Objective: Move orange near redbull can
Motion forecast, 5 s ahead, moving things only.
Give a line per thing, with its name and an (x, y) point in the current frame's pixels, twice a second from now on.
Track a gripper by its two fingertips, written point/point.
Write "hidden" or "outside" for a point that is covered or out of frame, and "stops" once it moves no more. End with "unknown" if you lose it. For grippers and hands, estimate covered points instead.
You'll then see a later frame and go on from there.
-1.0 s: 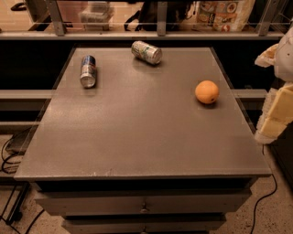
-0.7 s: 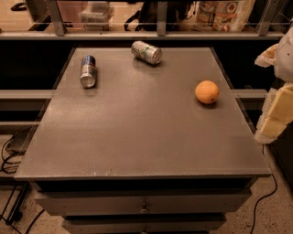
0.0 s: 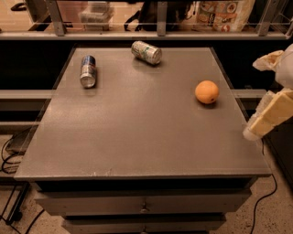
orange: (207, 92) (207, 92) (207, 92) (207, 92) (207, 92) (206, 93) (206, 94) (205, 89) (202, 76) (194, 59) (180, 64)
robot gripper: (248, 136)/(255, 65) (229, 124)/(242, 59) (221, 117)/(237, 56) (212, 114)/(231, 58) (205, 109)/(223, 65) (199, 105)/(213, 73) (194, 101)/(203, 81) (192, 94)/(200, 76) (190, 81)/(197, 63) (182, 64)/(190, 44) (169, 68)/(176, 49)

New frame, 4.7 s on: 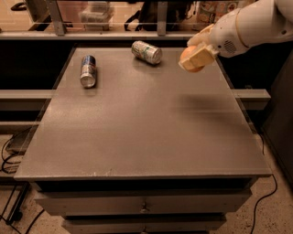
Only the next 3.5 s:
orange: (193, 59) (174, 66) (151, 69) (129, 72) (115, 75) (106, 78) (103, 77) (101, 77)
robot gripper: (181, 64)/(188, 44) (163, 70)/(170, 51) (141, 72)/(148, 55) (119, 73)/(126, 58) (105, 77)/(113, 62) (96, 79)/(104, 65) (93, 85)/(111, 59) (92, 90)/(118, 54)

